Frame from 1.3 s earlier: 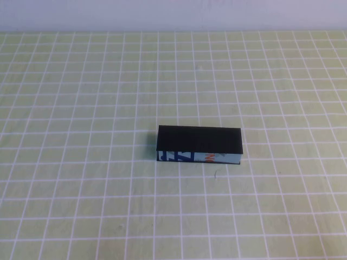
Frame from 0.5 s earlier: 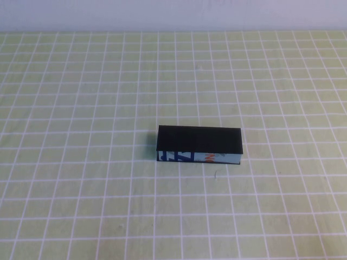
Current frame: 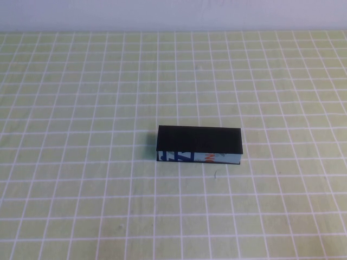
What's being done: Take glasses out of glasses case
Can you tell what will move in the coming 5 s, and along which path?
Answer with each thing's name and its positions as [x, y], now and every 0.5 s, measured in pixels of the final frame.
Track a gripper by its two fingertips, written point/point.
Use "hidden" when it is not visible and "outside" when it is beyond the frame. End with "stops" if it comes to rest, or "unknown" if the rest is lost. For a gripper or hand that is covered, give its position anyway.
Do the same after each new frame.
robot's left gripper: outside outside [29, 217]/[29, 217] [90, 123]/[90, 123] [114, 94]/[114, 94] [128, 98]/[128, 98] [155, 94]/[155, 94] [180, 107]/[180, 107] [178, 127]/[178, 127] stops
robot's right gripper: outside outside outside outside outside outside outside [341, 178]/[341, 178] [260, 161]/[260, 161] [212, 162]/[212, 161] [199, 162]/[202, 147]

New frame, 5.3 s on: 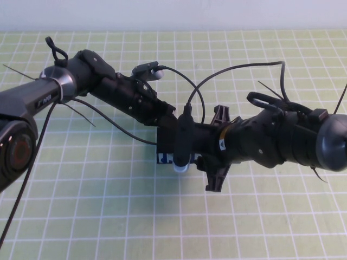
black glasses case with printed side: [198, 145] [198, 145] [197, 145] [195, 143] [193, 143] [192, 142] stops
robot's left gripper: [178, 128]/[178, 128] [178, 129]/[178, 129] [177, 129]/[177, 129] [174, 123]/[175, 123] [150, 79]/[150, 79] [160, 146]/[160, 146] [163, 141]/[163, 141] [164, 131]/[164, 131] [163, 129]/[163, 129] stops
robot's right gripper: [197, 160]/[199, 145] [203, 155]/[203, 143] [201, 149]/[201, 145] [198, 136]/[199, 135] [197, 136]/[197, 135] [195, 136]/[196, 135] [193, 132]/[193, 131] [192, 132]/[192, 132] [189, 135]/[192, 125] [179, 135]/[182, 132] [185, 150]/[185, 150]

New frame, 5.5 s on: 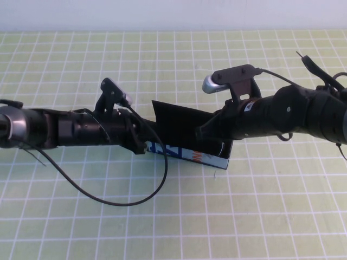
black glasses case with printed side: [191, 136] [191, 132] [189, 127] [183, 131] [183, 130] [183, 129] [183, 129] [183, 130] [181, 132] [181, 134] [181, 135]
black-framed glasses: [195, 145] [195, 145] [193, 145] [189, 144] [189, 141] [189, 138] [189, 143] [188, 143] stops
robot's left gripper: [163, 131]/[163, 131] [165, 141]/[165, 141] [166, 149]/[166, 149] [167, 129]/[167, 129] [158, 117]/[158, 117] [161, 113]/[161, 113] [165, 113]/[165, 113] [166, 145]/[166, 145] [164, 152]/[164, 152] stops
robot's right gripper: [209, 127]/[209, 127] [210, 121]/[210, 121] [214, 106]/[214, 106] [204, 113]/[205, 113] [199, 120]/[199, 120] [195, 129]/[197, 126] [192, 117]/[195, 115] [190, 105]/[192, 104] [188, 106]/[189, 105] [188, 117]/[189, 117] [182, 111]/[183, 110]

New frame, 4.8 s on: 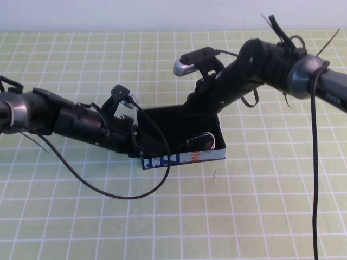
black-framed glasses: [187, 144] [187, 144] [186, 145] [185, 145] [185, 145] [186, 145] [187, 144] [194, 121] [243, 87] [267, 133] [268, 148]
robot's left gripper: [164, 153]/[164, 153] [163, 147]/[163, 147] [158, 132]/[158, 132] [140, 121]/[140, 121] [140, 121]/[140, 121] [140, 121]/[140, 121] [140, 121]/[140, 121] [142, 122]/[142, 122] [129, 85]/[129, 85] [120, 79]/[120, 79] [124, 85]/[124, 85]
robot's right gripper: [185, 115]/[186, 114] [186, 128]/[188, 125] [178, 144]/[178, 135] [177, 142]/[176, 128] [179, 150]/[177, 136] [180, 151]/[179, 138] [182, 151]/[182, 148] [179, 124]/[179, 121] [222, 72]/[225, 70] [264, 138]/[268, 138] [259, 149]/[264, 150]

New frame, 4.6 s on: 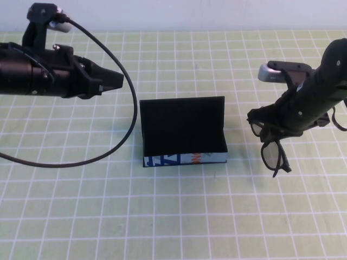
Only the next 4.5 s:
black-framed glasses: [269, 146] [268, 149] [266, 153] stops
robot's left gripper: [120, 80]/[120, 80] [125, 85]/[125, 85] [108, 64]/[108, 64] [54, 62]/[54, 62] outside outside stops
robot's right gripper: [263, 138]/[266, 138] [258, 150]/[265, 150] [276, 137]/[291, 137] outside outside outside outside outside outside outside

